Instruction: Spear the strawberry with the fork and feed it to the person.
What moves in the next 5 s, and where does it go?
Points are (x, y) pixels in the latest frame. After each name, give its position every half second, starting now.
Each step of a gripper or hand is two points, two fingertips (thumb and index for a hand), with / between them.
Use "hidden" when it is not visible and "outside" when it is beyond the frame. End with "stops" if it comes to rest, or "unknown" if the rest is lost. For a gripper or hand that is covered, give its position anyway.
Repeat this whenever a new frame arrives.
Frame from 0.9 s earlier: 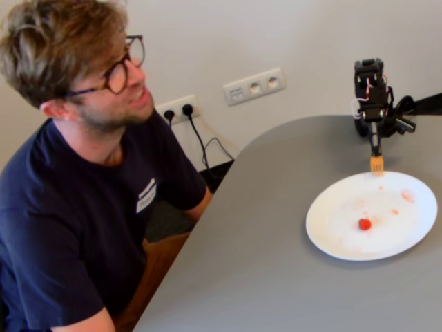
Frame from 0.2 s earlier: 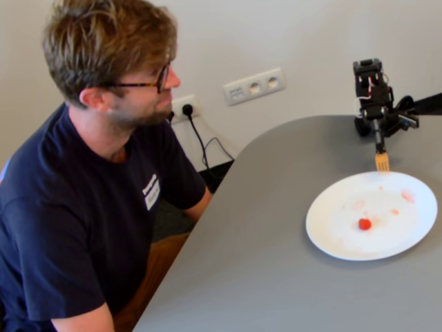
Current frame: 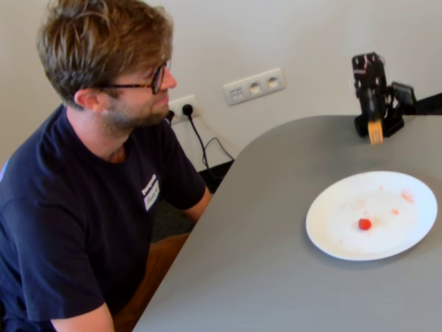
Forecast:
red strawberry piece: (365, 224) (365, 224) (365, 224) (365, 224) (365, 224) (365, 224) (365, 224) (365, 224) (366, 218) (361, 199) (301, 111)
small orange fork: (374, 125) (365, 125) (372, 175) (353, 184) (367, 200) (363, 198) (360, 196) (360, 203) (363, 201) (359, 182) (307, 96)
black robot gripper: (374, 119)/(375, 123) (365, 117)/(366, 122) (371, 171)/(373, 172) (351, 180)/(354, 181) (365, 197)/(368, 198) (362, 195)/(365, 196) (358, 193)/(361, 194) (359, 199)/(362, 200) (361, 198)/(364, 199) (357, 178)/(360, 180) (305, 91)/(309, 93)

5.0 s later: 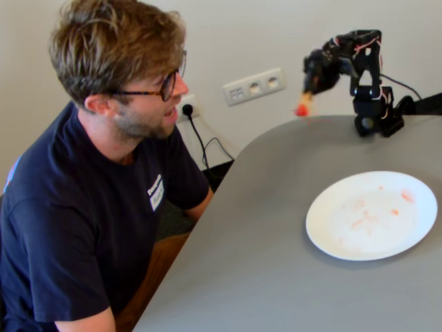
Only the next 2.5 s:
red strawberry piece: (301, 111) (242, 86) hidden hidden hidden hidden
small orange fork: (307, 96) (257, 73) (226, 76) (194, 78) (191, 81) (200, 71)
black teleoperation handle: hidden hidden hidden (418, 50) (419, 57) (433, 57)
black robot gripper: (305, 91)/(309, 93) (255, 71)/(257, 78) (222, 73)/(223, 81) (189, 76)/(189, 84) (189, 78)/(188, 86) (199, 68)/(198, 77)
human hand: outside outside outside (426, 55)/(410, 43) (427, 62)/(410, 50) (441, 64)/(432, 42)

